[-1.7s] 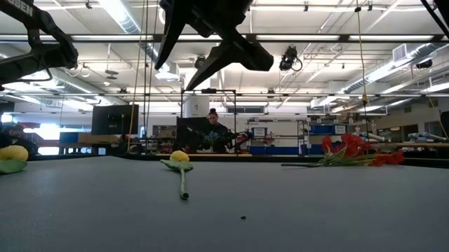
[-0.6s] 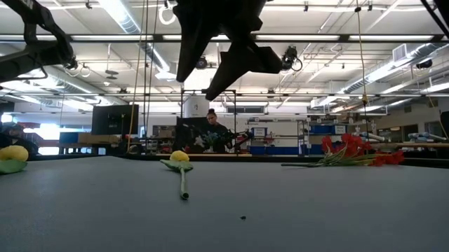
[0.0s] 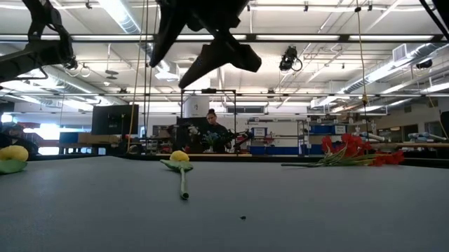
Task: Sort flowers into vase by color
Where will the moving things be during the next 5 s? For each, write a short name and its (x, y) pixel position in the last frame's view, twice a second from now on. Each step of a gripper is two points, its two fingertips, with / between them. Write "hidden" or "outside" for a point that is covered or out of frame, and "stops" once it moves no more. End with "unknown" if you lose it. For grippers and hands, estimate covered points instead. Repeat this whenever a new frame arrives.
robot's left gripper: outside outside outside outside outside outside (128, 52)/(131, 41) (87, 101)/(96, 92) (76, 106)/(83, 98) (79, 102)/(80, 94) (82, 97)/(79, 88)
robot's right gripper: (151, 66)/(178, 87) (142, 57)/(170, 80) (159, 69)/(187, 88) (206, 87)/(234, 99) (217, 25)/(236, 40) (269, 86)/(286, 91) (204, 104)/(217, 122) (166, 141)/(181, 152) (172, 165)/(179, 167) (171, 138)/(174, 140) (162, 132)/(176, 140)

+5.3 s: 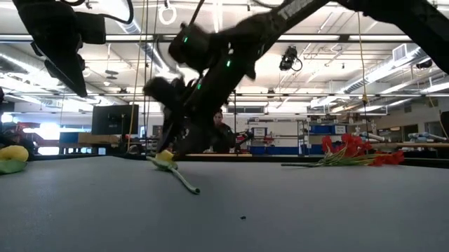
yellow tulip with green stem: (170, 167) (169, 167) (164, 104) (159, 50) (151, 29) hidden hidden hidden hidden hidden hidden
robot's left gripper: (84, 96)/(82, 87) (91, 94)/(90, 85) (103, 82)/(102, 65) (145, 56)/(146, 39) (154, 41)/(155, 29) (137, 12)/(137, 11) outside outside outside outside outside
robot's right gripper: (156, 151)/(171, 159) (168, 167)/(174, 170) (156, 126)/(156, 127) (160, 36)/(160, 36) (152, 11)/(152, 11) outside outside/(166, 1) outside/(169, 3) outside/(169, 4) outside/(167, 6) outside/(155, 2)

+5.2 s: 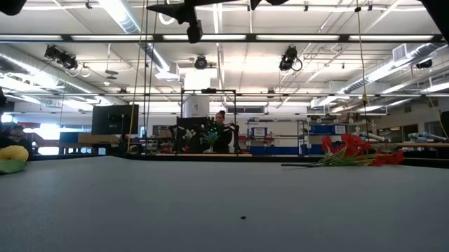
robot's left gripper: outside outside outside outside outside outside outside (161, 20)/outside (167, 30)/(163, 8) (159, 65)/(155, 46) (155, 72)/(154, 55)
robot's right gripper: outside/(147, 4) outside/(142, 6) (157, 55)/(169, 72) (208, 107)/(226, 115) (228, 115)/(246, 121) (284, 124)/(303, 123) (313, 131)/(330, 128) (340, 115)/(356, 111) (329, 106)/(348, 109) (343, 133)/(364, 136) (340, 139)/(360, 142)

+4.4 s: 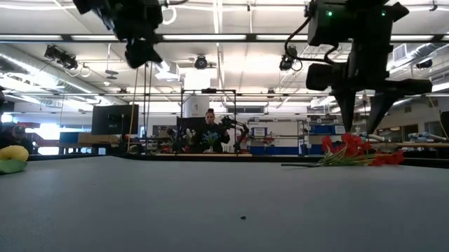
red flower bunch: (351, 153) (351, 153) (351, 153) (333, 148) (290, 133) (246, 119) (227, 55) (220, 11) (211, 6) (209, 6) (208, 9)
robot's left gripper: (160, 59)/(157, 40) (156, 72)/(155, 55) (158, 77)/(158, 64) (149, 81)/(153, 67) (142, 83)/(148, 66) (147, 74)/(151, 55) (155, 61)/(154, 40) (165, 18)/outside outside outside outside
robot's right gripper: (347, 133)/(369, 136) (337, 137)/(357, 140) (325, 153)/(341, 159) (321, 166)/(334, 170) (320, 167)/(321, 167) (250, 120)/(251, 121) (230, 70)/(230, 71) (221, 13)/(221, 14) outside outside outside

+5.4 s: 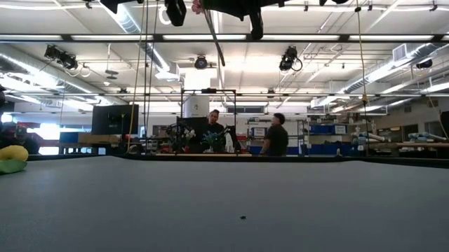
red flower bunch: (208, 11) (210, 17) (193, 20) (181, 17) (169, 15) (167, 13) (180, 12) (185, 12) (186, 15) (188, 17) hidden
robot's left gripper: outside outside outside outside outside outside (168, 13)/outside (189, 20)/outside (195, 19)/(196, 4) (195, 14)/(195, 4) outside
robot's right gripper: (204, 4)/(205, 5) (209, 17)/(213, 24) (213, 29)/(224, 43) (204, 14)/(212, 33) outside/(152, 20) (147, 25)/(148, 26) (168, 26)/(168, 26) (168, 26)/(169, 26) (168, 25)/(168, 26) (170, 30)/(170, 30) (178, 27)/(184, 40)

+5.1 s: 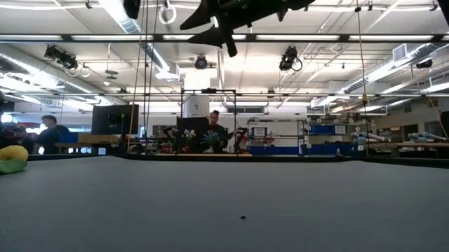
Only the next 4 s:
red flower bunch: hidden (122, 31) (77, 31) hidden hidden hidden hidden hidden hidden
robot's right gripper: (181, 27)/(188, 39) (187, 37)/(195, 49) (188, 36)/(196, 51) (188, 21)/(198, 38) (165, 26)/(175, 46) (152, 27)/(161, 48) (151, 27)/(160, 49) (149, 28)/(159, 50) (146, 29)/(157, 50)

